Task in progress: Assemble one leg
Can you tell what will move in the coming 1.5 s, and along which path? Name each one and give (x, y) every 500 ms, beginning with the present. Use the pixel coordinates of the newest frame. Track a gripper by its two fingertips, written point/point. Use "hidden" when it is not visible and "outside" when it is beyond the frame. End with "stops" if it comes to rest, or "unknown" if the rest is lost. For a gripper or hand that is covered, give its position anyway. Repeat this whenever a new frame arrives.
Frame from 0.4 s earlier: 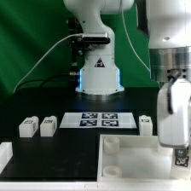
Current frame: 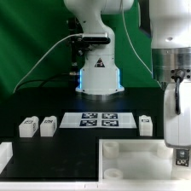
gripper: (185, 146)/(185, 154) (187, 139)/(187, 156) outside outside

